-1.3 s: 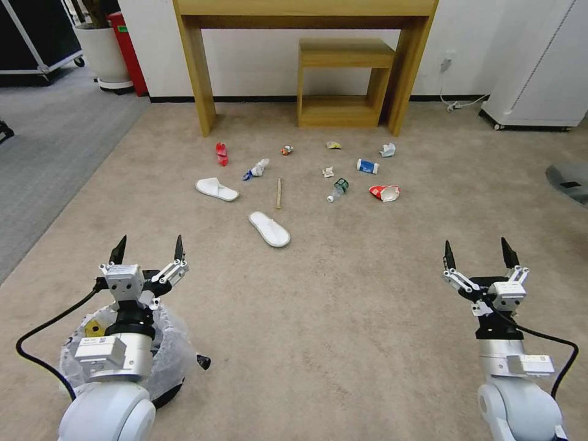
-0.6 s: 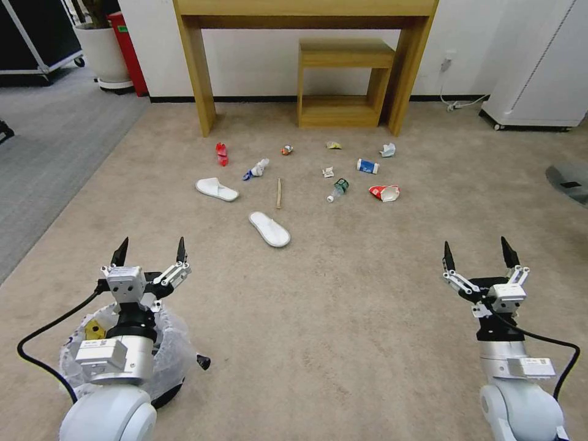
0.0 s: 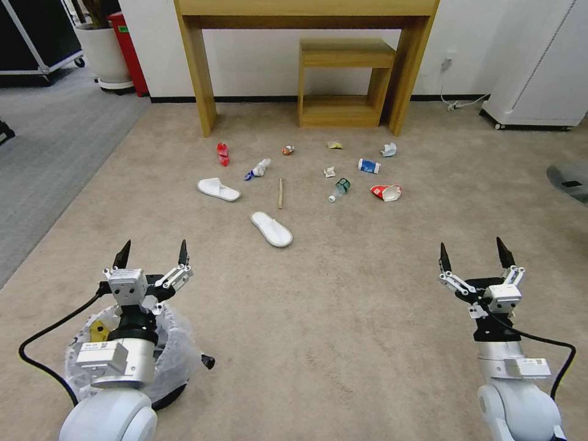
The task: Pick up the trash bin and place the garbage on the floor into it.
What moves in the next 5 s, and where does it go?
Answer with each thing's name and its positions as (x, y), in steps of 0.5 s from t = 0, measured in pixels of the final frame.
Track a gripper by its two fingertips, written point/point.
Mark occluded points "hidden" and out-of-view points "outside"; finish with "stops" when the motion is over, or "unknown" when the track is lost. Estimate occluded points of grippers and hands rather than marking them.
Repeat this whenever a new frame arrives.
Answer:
trash bin with plastic liner: (134, 356) (147, 355) (159, 355) (172, 355) stops
white slipper: (272, 230) (278, 230) (285, 230) (291, 230) stops
robot's left gripper: (130, 247)/(186, 245) (132, 248)/(187, 246) (133, 248)/(188, 246) (134, 250)/(188, 248) (119, 253)/(174, 250) (125, 271)/(176, 269) (122, 290)/(169, 289) (100, 335)/(148, 333) (91, 347)/(138, 343) (91, 361)/(137, 354) (106, 359)/(129, 355)
robot's right gripper: (500, 241)/(444, 246) (496, 241)/(441, 246) (493, 241)/(437, 247) (492, 243)/(436, 250) (501, 242)/(444, 247) (507, 243)/(449, 248) (507, 252)/(450, 256) (506, 252)/(449, 256) (500, 252)/(445, 257) (483, 250)/(432, 256) (482, 250)/(430, 257)

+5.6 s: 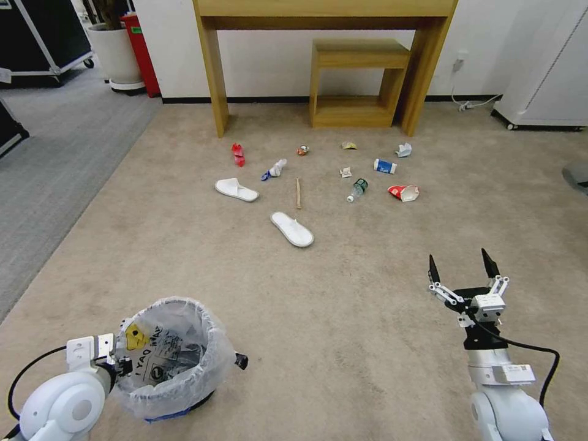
trash bin with plastic liner: (175, 358) (179, 355) (179, 351) (178, 346) (177, 340) (181, 338) (186, 338) (187, 335) (183, 328) (179, 323) (175, 322)
white slipper: (291, 230) (291, 230) (291, 230) (291, 230) (291, 230) (291, 230) (291, 230) (291, 230) (291, 230) (291, 232) (292, 256)
robot's left gripper: (122, 364)/(126, 363) (133, 359)/(134, 359) (136, 348)/(136, 348) (141, 337)/(141, 337) (128, 335)/(129, 335) (129, 335)/(129, 335) (138, 336)/(138, 336) (137, 334)/(137, 334) (134, 329)/(135, 328) (129, 326)/(129, 326) (125, 325)/(125, 325)
robot's right gripper: (485, 252)/(432, 258) (486, 252)/(433, 257) (482, 251)/(430, 256) (480, 254)/(428, 259) (487, 258)/(434, 260) (485, 261)/(432, 263) (477, 261)/(425, 264) (473, 264)/(422, 267) (472, 264)/(420, 267) (459, 262)/(409, 266) (460, 260)/(410, 264)

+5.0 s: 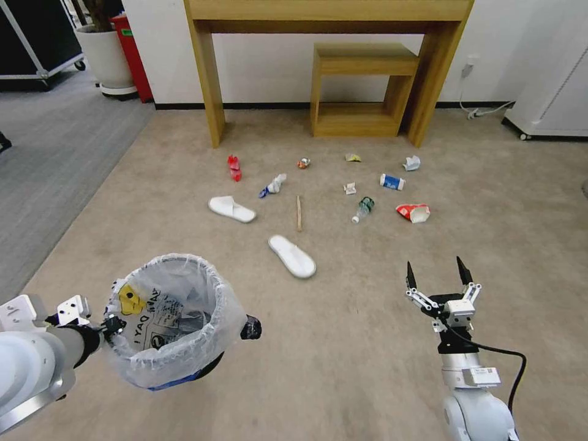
trash bin with plastic liner: (175, 322) (176, 325) (176, 326) (178, 329) (179, 331) (180, 334) (180, 335) (181, 338) (183, 339) stops
white slipper: (292, 256) (292, 302) (291, 343) (291, 341) (292, 345) (293, 350) (311, 351) (366, 351) (366, 351) (366, 351) (367, 362)
robot's left gripper: (125, 325)/(125, 325) (126, 329)/(126, 329) (126, 331)/(126, 331) (128, 332)/(128, 332) (129, 334)/(129, 334) (129, 335)/(129, 335) (129, 338)/(129, 337) (131, 339)/(131, 339) (132, 339)/(132, 339) (134, 342)/(134, 342) (136, 343)/(136, 343)

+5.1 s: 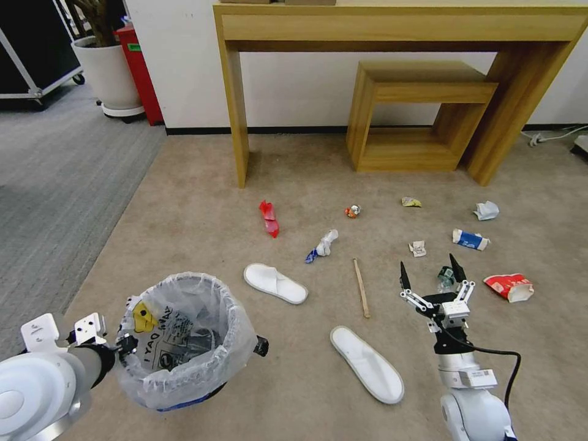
trash bin with plastic liner: (186, 342) (184, 340) (181, 337) (183, 340) (185, 341) (184, 342) (183, 343) (183, 345) (184, 350) (184, 356) (185, 360)
white slipper: (367, 365) (372, 382) (373, 391) (373, 391) (373, 391) (373, 391) (373, 391) (373, 391) (377, 393) (383, 394) (387, 402)
robot's left gripper: (136, 343)/(136, 343) (133, 340)/(134, 340) (132, 338)/(132, 338) (133, 341)/(133, 340) (134, 342)/(135, 342) (134, 342)/(134, 342) (132, 344)/(132, 344) (133, 347)/(133, 347) (133, 353)/(133, 353) (133, 358)/(133, 358) (135, 360)/(135, 360)
robot's right gripper: (452, 257)/(403, 265) (450, 257)/(402, 264) (447, 255)/(399, 262) (452, 255)/(403, 262) (456, 258)/(407, 264) (455, 263)/(408, 269) (438, 264)/(394, 271) (440, 265)/(395, 271) (430, 263)/(386, 271) stops

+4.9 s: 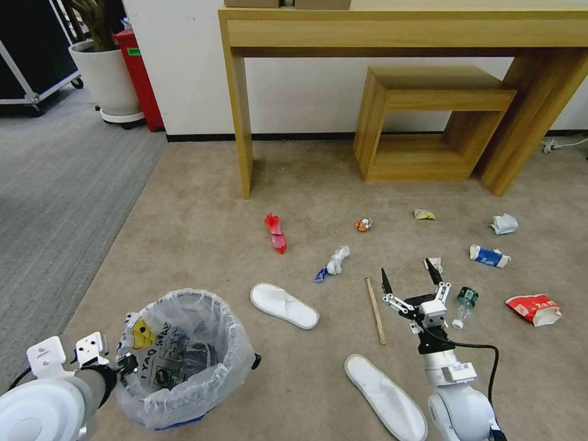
trash bin with plastic liner: (185, 359) (186, 362) (187, 364) (189, 367) (187, 374) (180, 385) (174, 391) (171, 395) (169, 400) stops
white slipper: (387, 399) (390, 414) (393, 429) stops
robot's left gripper: (134, 360)/(134, 360) (136, 362)/(136, 362) (137, 365)/(137, 365) (139, 368)/(139, 368) (137, 376)/(137, 376) (126, 390)/(126, 390) (122, 398)/(122, 398) (116, 403)/(117, 402) (117, 408)/(117, 408) (115, 415)/(115, 415) (114, 416)/(115, 416)
robot's right gripper: (428, 262)/(383, 271) (429, 261)/(384, 271) (442, 272)/(397, 281) (461, 327)/(423, 341) (464, 369)/(428, 380) (454, 389)/(430, 419) (451, 392)/(441, 433) (444, 405)/outside (440, 407)/(420, 438) (423, 410)/(403, 439) (416, 418)/outside

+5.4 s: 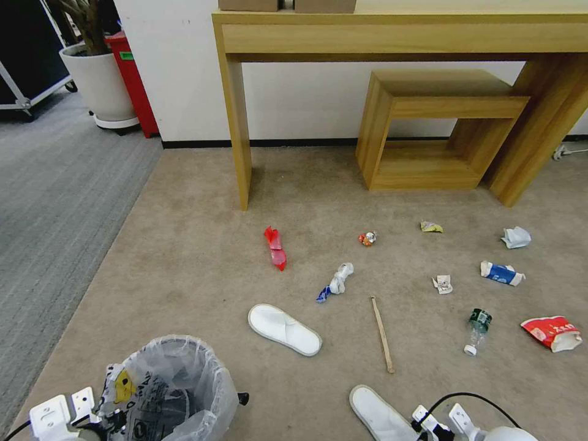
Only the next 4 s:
trash bin with plastic liner: (169, 403) (170, 404) (171, 405) (175, 401) (178, 398) (182, 394) (183, 368) (190, 357) (188, 340)
white slipper: (394, 432) (394, 432) (394, 432) (367, 380) (340, 329) (313, 277) (286, 283) (256, 279) (205, 276)
robot's left gripper: (114, 417)/(114, 417) (115, 418)/(116, 418) (118, 420)/(118, 420) (121, 421)/(121, 421) (121, 416)/(121, 416) (139, 389)/(139, 389) (133, 373)/(133, 373) (139, 359)/(140, 359) (140, 340)/(141, 340)
robot's right gripper: (411, 422)/outside (408, 424)/outside (404, 425)/outside (393, 428)/(392, 429) (376, 365)/(376, 365) (323, 278)/(322, 278) (301, 287)/(301, 287) (268, 287)/(268, 287) (223, 280)/(223, 281)

